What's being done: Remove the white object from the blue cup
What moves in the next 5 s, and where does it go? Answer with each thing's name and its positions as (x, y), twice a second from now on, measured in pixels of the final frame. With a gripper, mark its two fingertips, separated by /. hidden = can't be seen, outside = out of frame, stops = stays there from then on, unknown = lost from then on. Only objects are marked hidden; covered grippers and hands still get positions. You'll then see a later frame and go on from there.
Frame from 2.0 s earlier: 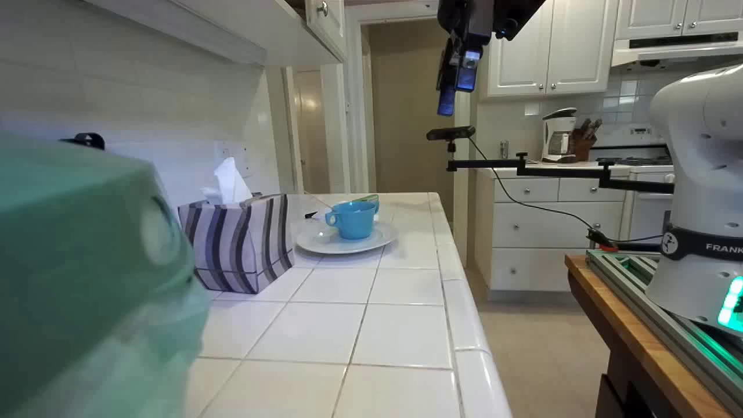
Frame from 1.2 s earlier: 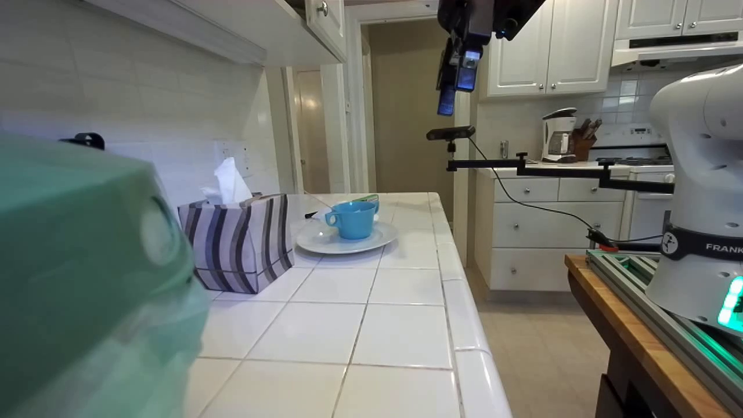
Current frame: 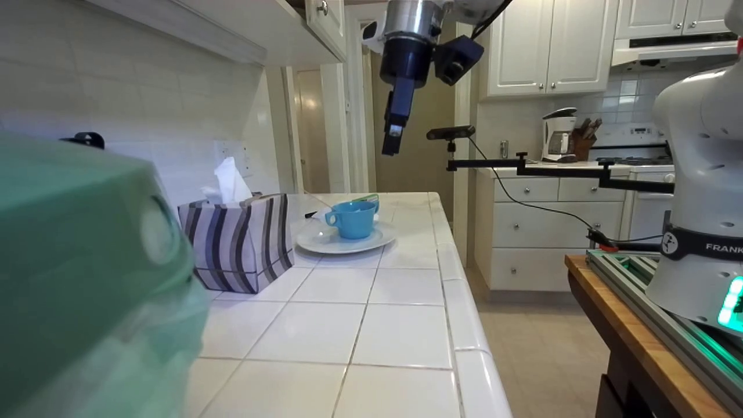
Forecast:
gripper: (387, 155)/(391, 154) (377, 166)/(378, 172) (370, 179)/(370, 189) (355, 191)/(353, 202) (357, 196)/(354, 207) (351, 200)/(347, 211) (350, 193)/(345, 203) (354, 193)/(350, 199) (360, 198)/(357, 206) (360, 205)/(358, 211) (357, 211)/(354, 218)

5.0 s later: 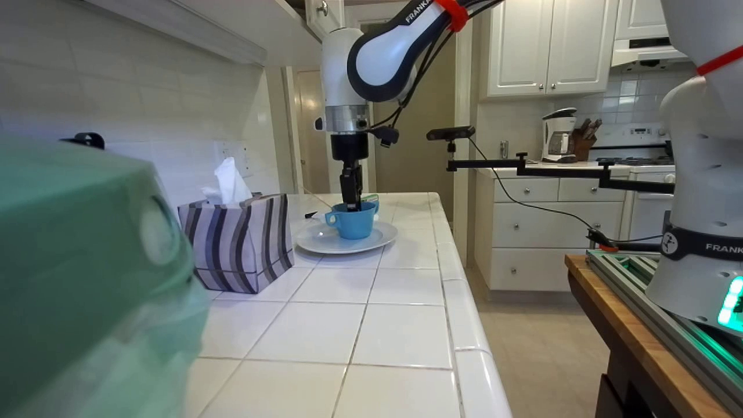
gripper: (357, 211)/(354, 218) (351, 214)/(348, 220) (343, 211)/(343, 212) (344, 211)/(343, 213) (348, 197)/(343, 205) (349, 201)/(342, 208) (349, 204)/(339, 211) (350, 206)/(339, 213) (350, 207)/(340, 213) stops

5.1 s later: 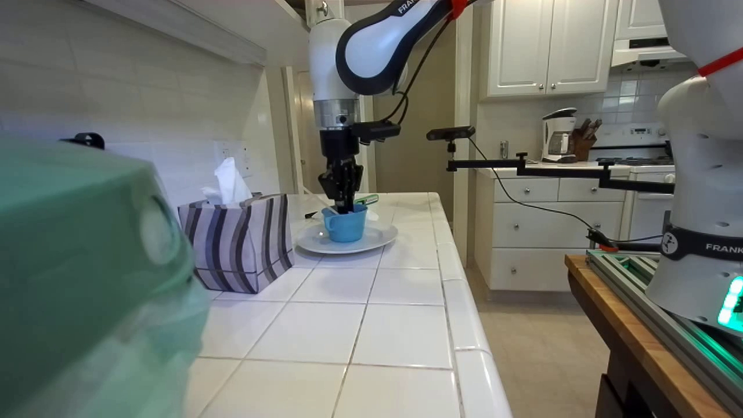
small white container: hidden hidden hidden (337, 209) (329, 193) (321, 183) (318, 187) (310, 192) (297, 196) (295, 204) (298, 211)
gripper: (349, 212)/(344, 215) (345, 212)/(345, 212) (344, 211)/(343, 211) (338, 197)/(338, 197) (331, 179)/(331, 180) (324, 168)/(323, 168) (320, 175)/(320, 176) (308, 184)/(308, 184) (298, 186)/(298, 187) (299, 194)/(299, 194) (301, 199)/(301, 200)

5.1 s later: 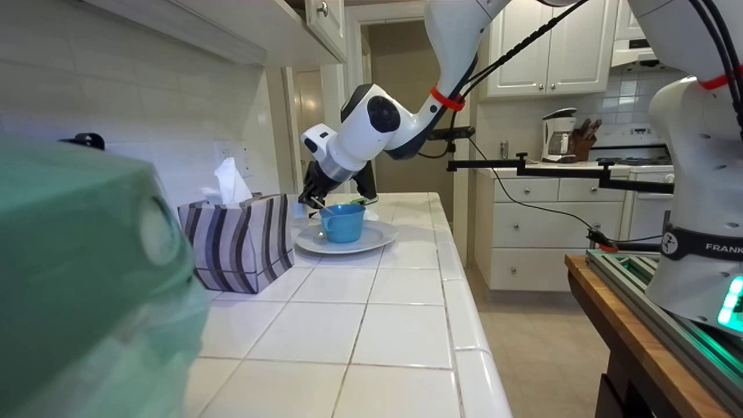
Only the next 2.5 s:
gripper: (301, 200)/(301, 200) (303, 203)/(303, 204) (301, 200)/(302, 209) (314, 179)/(317, 204) (353, 189)/(354, 214) (353, 150)/(347, 171)

